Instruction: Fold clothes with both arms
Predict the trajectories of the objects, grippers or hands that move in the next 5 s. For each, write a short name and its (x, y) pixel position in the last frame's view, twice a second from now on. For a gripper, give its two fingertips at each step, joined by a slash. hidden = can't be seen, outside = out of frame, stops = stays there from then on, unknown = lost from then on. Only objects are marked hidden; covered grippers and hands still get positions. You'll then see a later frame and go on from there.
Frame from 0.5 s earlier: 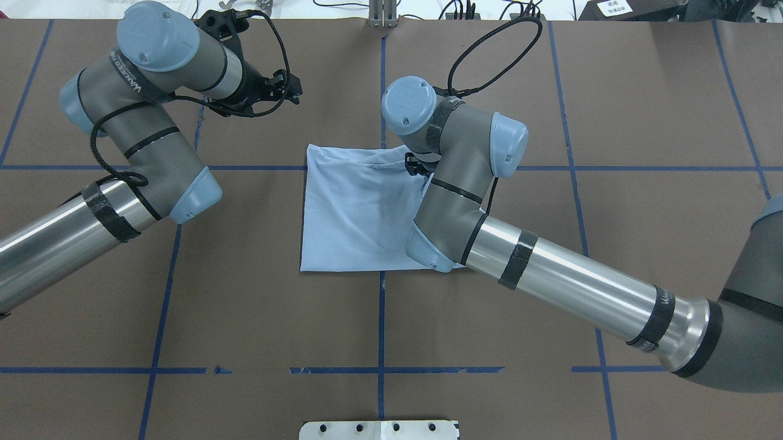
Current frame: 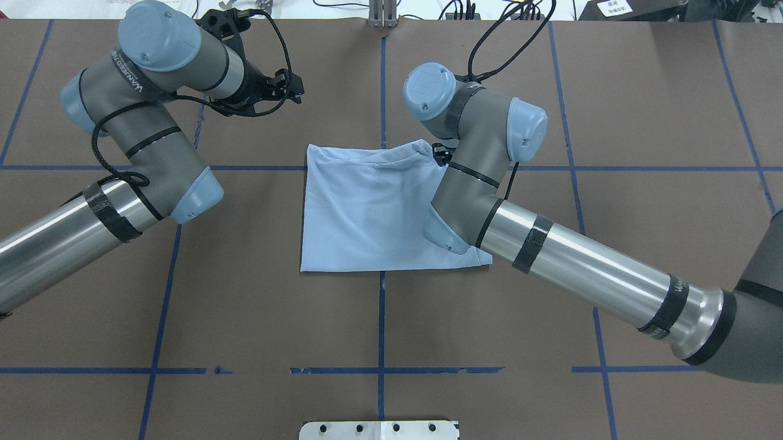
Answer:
robot's left gripper: (257, 111)/(298, 99) (255, 111)/(297, 99) (170, 94)/(214, 88) (8, 45)/(61, 56) outside outside outside outside stops
robot's right gripper: (463, 164)/(504, 155) (500, 129)/(541, 113) (548, 87)/(595, 71) (684, 64)/(733, 54) outside outside outside outside outside stops

